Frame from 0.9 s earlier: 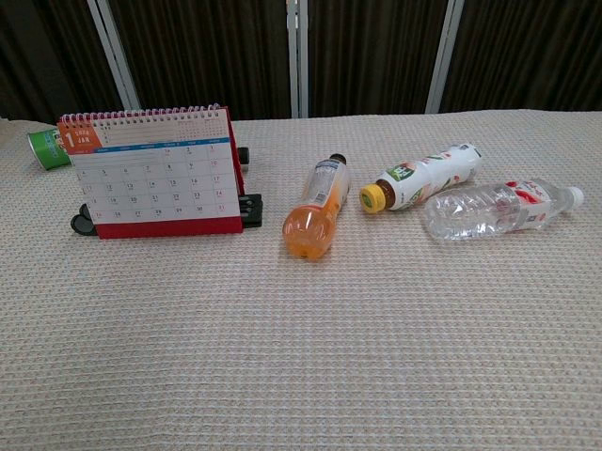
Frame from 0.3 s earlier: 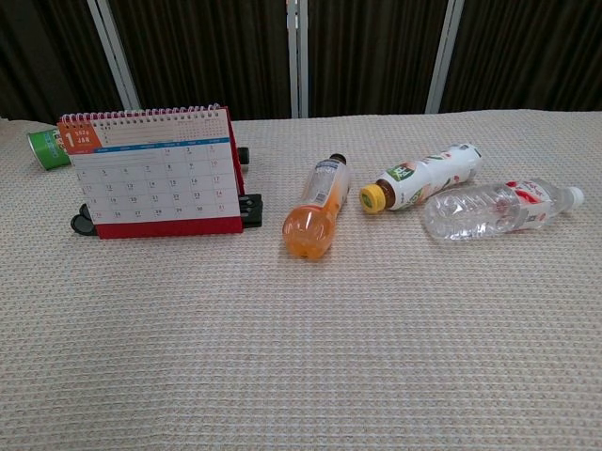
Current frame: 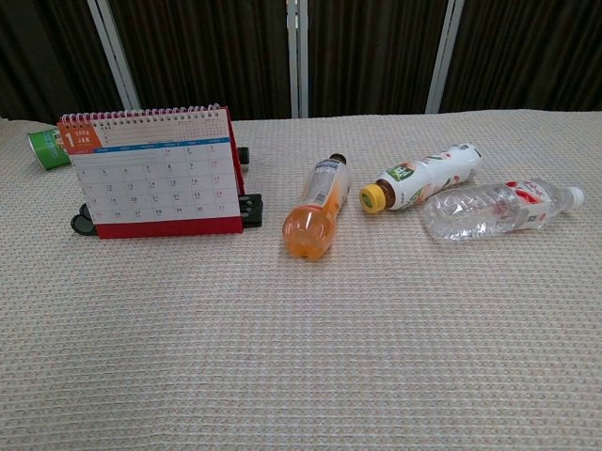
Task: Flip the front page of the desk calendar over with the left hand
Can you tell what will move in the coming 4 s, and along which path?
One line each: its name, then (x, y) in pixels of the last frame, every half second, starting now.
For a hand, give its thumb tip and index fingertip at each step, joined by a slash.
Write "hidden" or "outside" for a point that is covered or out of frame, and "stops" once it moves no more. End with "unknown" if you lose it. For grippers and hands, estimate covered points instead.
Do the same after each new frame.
desk calendar with red base: (155, 173) (155, 173) (155, 173) (155, 173) (159, 171) (160, 171) (159, 160) (158, 167) (158, 171)
left robot hand: outside outside (56, 261)/(81, 198) (66, 268)/(91, 205) (85, 270)/(107, 206) (116, 246)/(140, 184) (92, 129)/(122, 74) (97, 163)/(123, 90) (100, 183)/(124, 99)

